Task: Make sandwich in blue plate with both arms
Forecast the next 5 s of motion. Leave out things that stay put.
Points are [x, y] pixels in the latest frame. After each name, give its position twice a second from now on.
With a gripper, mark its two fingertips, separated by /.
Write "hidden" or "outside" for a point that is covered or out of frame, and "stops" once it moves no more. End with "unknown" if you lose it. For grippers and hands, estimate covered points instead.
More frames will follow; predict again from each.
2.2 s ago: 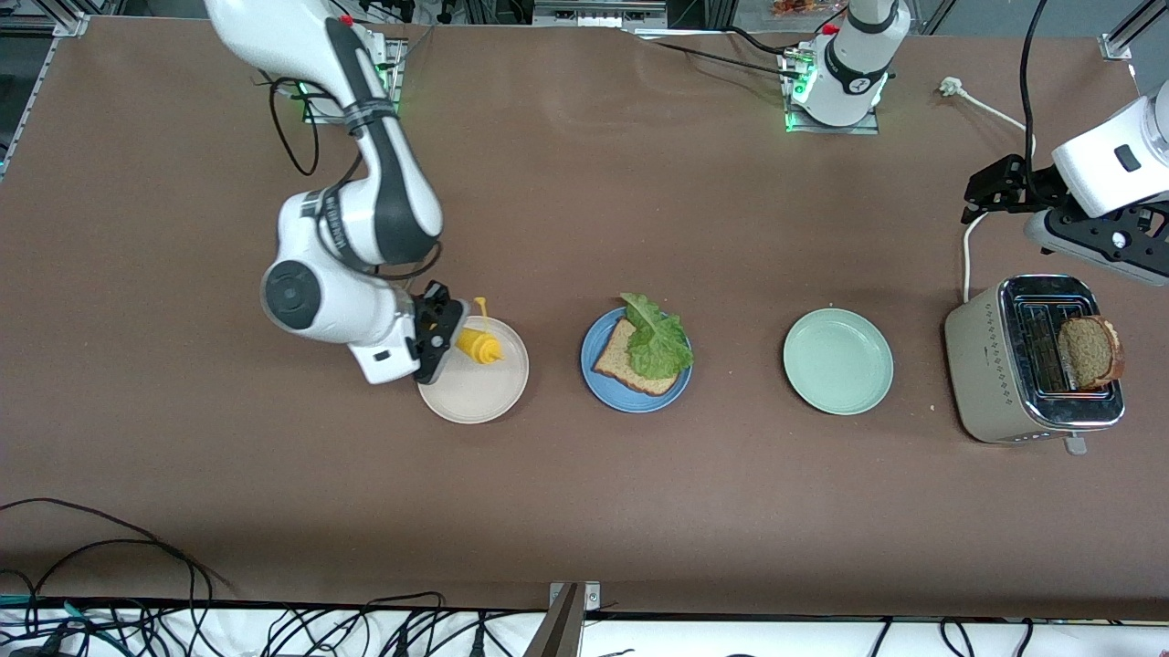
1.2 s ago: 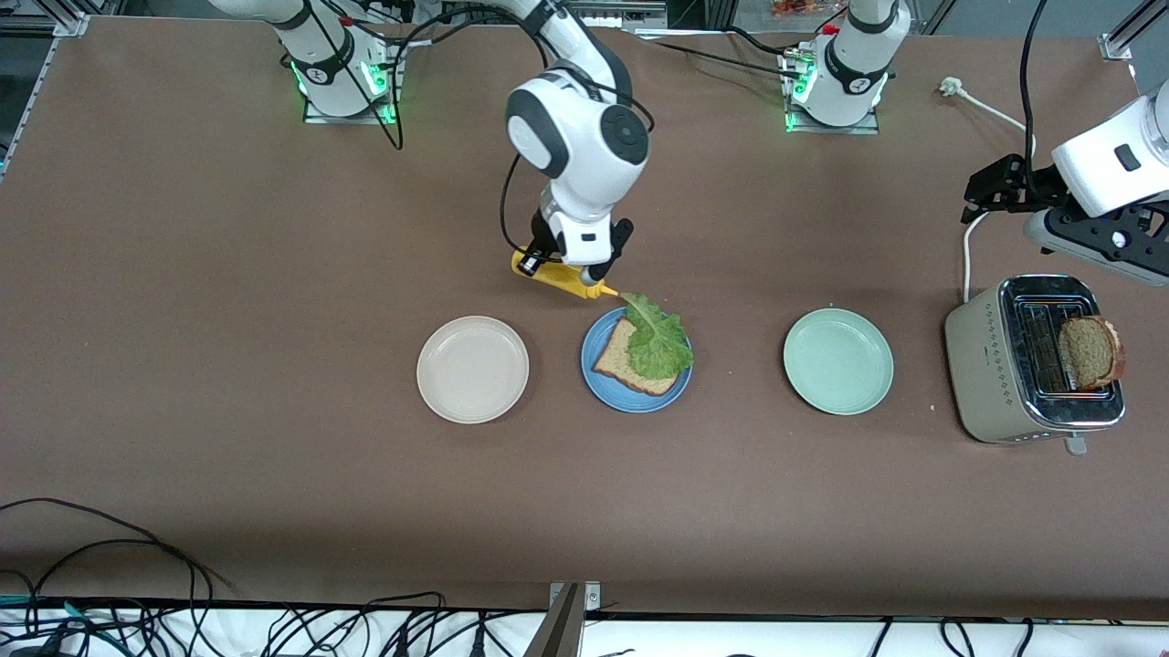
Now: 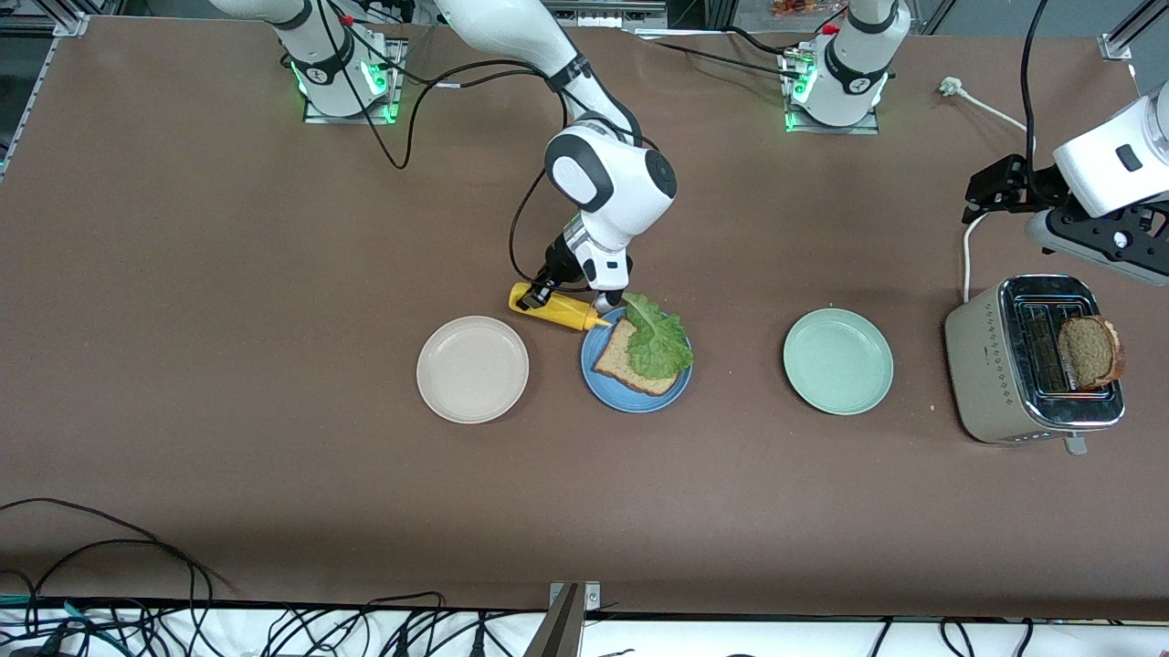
yellow mustard bottle: [557, 307] [554, 315] [531, 328] [480, 330] [428, 332] [381, 335] [371, 344] [361, 353] [359, 356] [352, 352] [351, 350]
robot's left gripper: [969, 216]/[1042, 244] [970, 216]/[1043, 244] [970, 216]/[1044, 244] [971, 216]/[1045, 244] [972, 217]/[1045, 244] [1026, 245]/[1101, 262] [1068, 292]/[1142, 307] [1099, 318]/[1167, 332] [1090, 333]/[1153, 341] [1073, 341]/[1121, 342] [1079, 337]/[1088, 337]
robot's right gripper: [520, 307]/[524, 299] [522, 310]/[528, 302] [477, 316]/[485, 305] [435, 325]/[440, 312] [381, 328]/[382, 315] [390, 338]/[389, 326] [361, 350]/[360, 338] [372, 360]/[370, 349] [370, 367]/[368, 356] [367, 380]/[361, 345] [334, 391]/[329, 343]

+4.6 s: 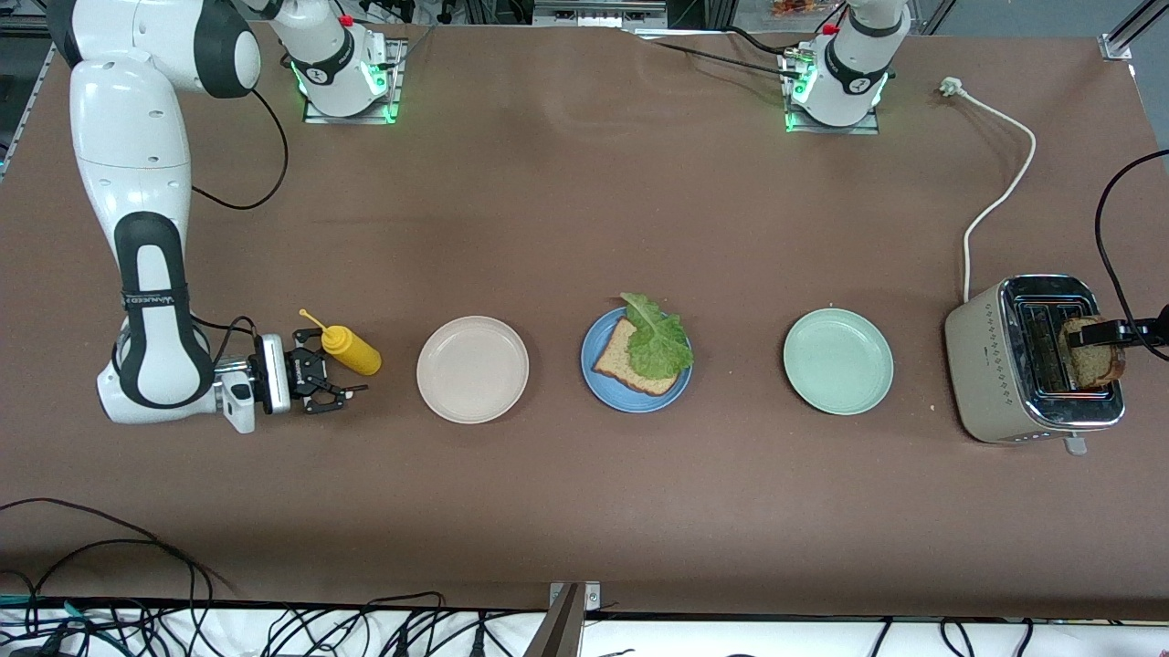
toasted bread slice: [1089, 352] [1082, 352] [1085, 345] [1095, 327] [1080, 300] [953, 291] [824, 281] [718, 276] [635, 307] [632, 330] [637, 340]
robot's left gripper: [1073, 340]/[1115, 341] [1080, 337]/[1088, 337] [1089, 330]/[1097, 330] [1128, 297]/[1134, 298] [1102, 269]/[1109, 271] [980, 256]/[986, 259] [845, 260]/[848, 263] [742, 266]/[744, 269] [660, 299]/[662, 301] [659, 321]/[660, 323] [668, 337]/[673, 346]
robot's right gripper: [365, 383]/[359, 343] [317, 391]/[312, 342] [233, 374]/[240, 322] [206, 341]/[237, 296] [207, 304]/[257, 275] [193, 274]/[259, 253] [159, 265]/[232, 243] [60, 242]/[141, 231] [77, 237]/[153, 231] [85, 238]/[160, 233] [95, 244]/[168, 238]

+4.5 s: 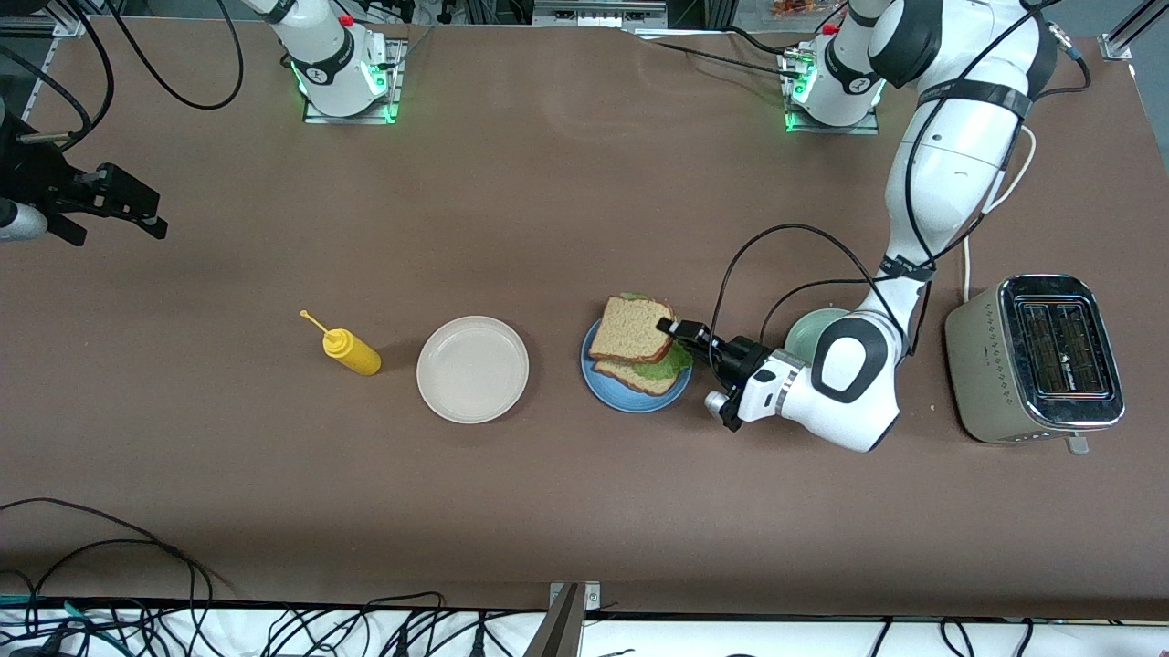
toasted bread slice: [632, 330] [637, 340] [641, 350] stops
robot's left gripper: [659, 321]/[660, 323] [668, 337]/[673, 346] [707, 343]/[717, 376] [773, 306]/[804, 343] [821, 240]/[883, 267] [868, 191]/[943, 209] [920, 209]/[992, 222] [946, 188]/[1020, 200] [935, 187]/[1010, 199] stops
robot's right gripper: [85, 238]/[160, 233] [95, 244]/[168, 238] [98, 247]/[171, 240] [98, 246]/[171, 240] [92, 244]/[166, 238] [73, 238]/[151, 234] [73, 238]/[151, 234] [66, 231]/[144, 227] stops

